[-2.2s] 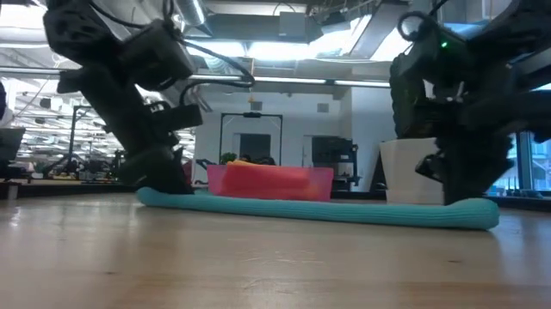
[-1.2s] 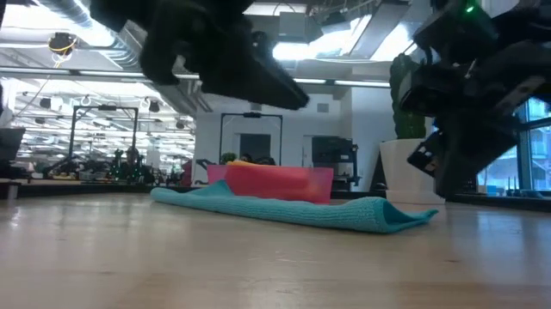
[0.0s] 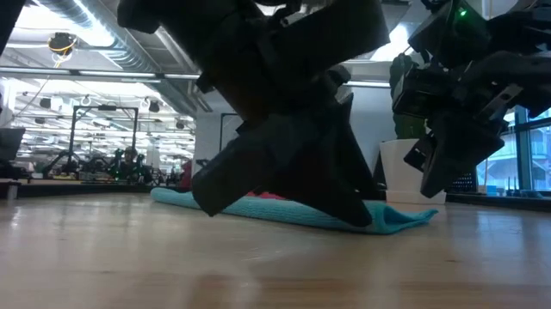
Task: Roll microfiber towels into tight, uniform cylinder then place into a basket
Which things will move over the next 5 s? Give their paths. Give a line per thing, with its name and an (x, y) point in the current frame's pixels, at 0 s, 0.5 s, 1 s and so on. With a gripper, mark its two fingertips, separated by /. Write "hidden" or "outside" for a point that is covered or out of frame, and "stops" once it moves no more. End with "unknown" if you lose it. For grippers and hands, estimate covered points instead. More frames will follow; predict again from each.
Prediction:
teal microfiber towel: (294, 210) (294, 210) (291, 212) (278, 189) (273, 181) (269, 179) (262, 154) (236, 143) (212, 183) (220, 205) (220, 206)
robot's left gripper: (369, 190)/(363, 220) (372, 220)/(369, 235) (338, 231)/(338, 231) (277, 135)/(277, 135) (254, 125)/(254, 125) (253, 123)/(253, 123) (205, 58)/(205, 58) outside (185, 153)/(185, 153) (209, 186)/(209, 187) (218, 155)/(217, 163)
robot's right gripper: (428, 193)/(427, 194) (420, 185)/(418, 186) (438, 161)/(413, 163) (447, 171)/(386, 149) (395, 245)/(346, 204) (395, 243)/(376, 228) (464, 202)/(462, 201) (345, 36)/(344, 37) (293, 147)/(293, 147) (299, 194)/(299, 193) (302, 176)/(302, 173)

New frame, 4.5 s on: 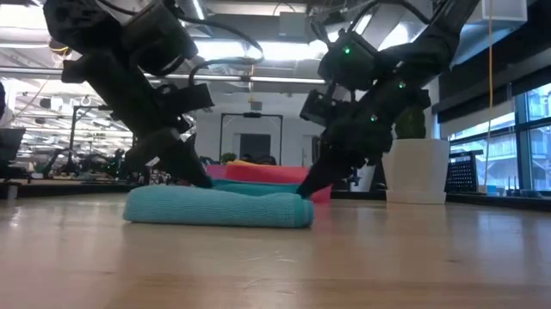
teal microfiber towel: (220, 205) (220, 206) (220, 206) (220, 206) (220, 206) (220, 206) (221, 206) (223, 205) (231, 196) (235, 192) (238, 190)
robot's left gripper: (209, 186)/(209, 187) (218, 155)/(217, 163) (193, 136)/(180, 139) (148, 178)/(114, 192) (160, 184)/(113, 210) (162, 204)/(116, 237) (174, 197)/(135, 230) (166, 211)/(148, 226) (177, 187)/(177, 187) (136, 186)/(136, 186) (162, 145)/(162, 145)
robot's right gripper: (299, 194)/(299, 193) (302, 176)/(302, 173) (323, 138)/(307, 136) (338, 192)/(307, 173) (330, 196)/(297, 172) (315, 236)/(286, 202) (310, 233)/(291, 206) (307, 227)/(296, 212) (304, 218)/(304, 217) (343, 172)/(343, 172) (372, 156)/(372, 156)

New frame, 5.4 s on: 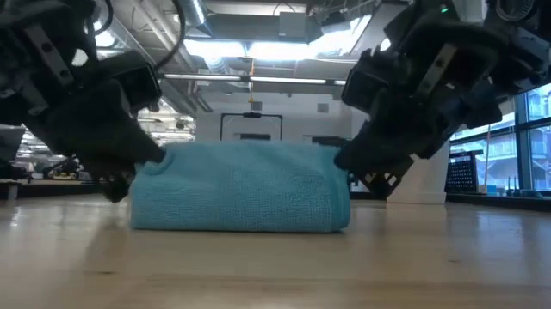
teal microfiber towel: (240, 188) (244, 197) (246, 197) (246, 197) (249, 198) (260, 202) (268, 203) (275, 202) (281, 202) (292, 202) (301, 190)
robot's left gripper: (164, 164)/(164, 164) (172, 182)/(172, 182) (165, 195)/(151, 174) (168, 213)/(155, 200) (179, 122)/(159, 126) (204, 184)/(170, 215) (210, 182)/(179, 213) (225, 189)/(208, 208) (210, 182)/(210, 183) (207, 210)/(207, 210) (222, 175)/(222, 175)
robot's right gripper: (342, 166)/(342, 166) (355, 214)/(355, 215) (356, 209)/(349, 218) (349, 152)/(339, 163) (370, 147)/(346, 148) (363, 192)/(328, 162) (354, 237)/(322, 198) (337, 223)/(322, 203) (344, 216)/(343, 215) (369, 224)/(368, 224) (375, 202)/(375, 203)

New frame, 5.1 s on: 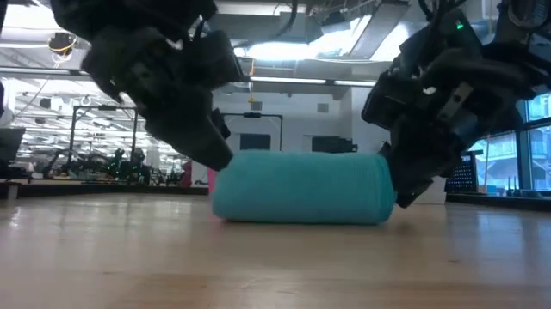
teal microfiber towel: (303, 187) (302, 190) (291, 190) (277, 190) (270, 187) (268, 186) (263, 191) (263, 190) (263, 189) (265, 191) (267, 194)
robot's left gripper: (228, 177)/(228, 177) (241, 184)/(241, 184) (232, 189)/(232, 189) (238, 178)/(238, 178) (217, 187)/(217, 187) (222, 180)/(222, 180) (226, 174)/(225, 171) (245, 113)/(239, 98) (258, 119)/(247, 128) (266, 159)/(241, 191) (246, 179)/(212, 211)
robot's right gripper: (376, 204)/(375, 205) (360, 213)/(360, 214) (354, 208)/(352, 208) (350, 178)/(341, 173) (351, 129)/(341, 131) (291, 150)/(288, 146) (270, 195)/(271, 194) (275, 202)/(276, 201) (276, 203)/(276, 202) stops

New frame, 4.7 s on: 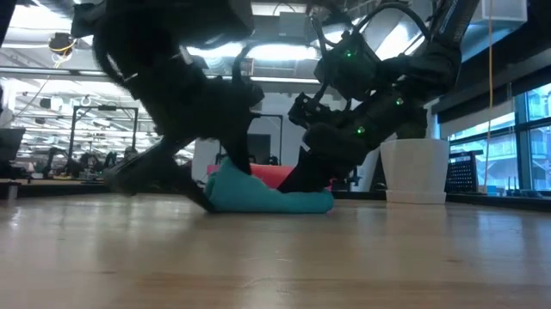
teal microfiber towel: (266, 193) (268, 195) (271, 193) (272, 193) (272, 194) (272, 170) (280, 108) (277, 132) (274, 155) (271, 160) (269, 160)
robot's left gripper: (249, 176)/(216, 208) (245, 184)/(218, 210) (232, 200)/(230, 201) (232, 200)/(231, 201) (232, 200)/(231, 200) (241, 162)/(241, 163) (248, 111)/(248, 111) (256, 120)/(256, 120) (251, 154)/(251, 155) (246, 159)/(244, 164) (246, 145)/(239, 154)
robot's right gripper: (277, 205)/(277, 205) (277, 206)/(277, 205) (283, 171)/(283, 170) (311, 168)/(297, 156) (318, 210)/(309, 185) (313, 185)/(312, 183) (312, 104)/(312, 103) (312, 127)/(312, 126) (306, 159)/(306, 159) (309, 167)/(310, 159) (311, 140)/(314, 129)

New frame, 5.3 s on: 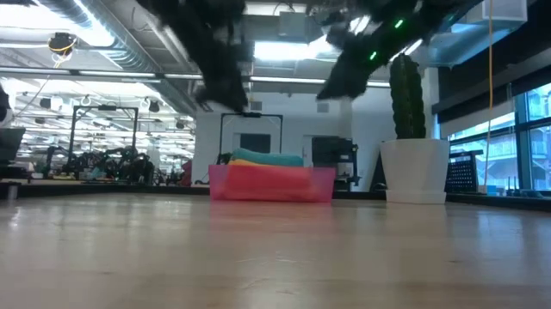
robot's left gripper: (246, 108)/(242, 117) outside outside (158, 54)/(149, 40) (156, 47)/(146, 35) stops
robot's right gripper: (316, 101)/(321, 93) outside/(369, 1) outside/(436, 6) (438, 74)/(430, 80) (435, 77)/(428, 83) stops

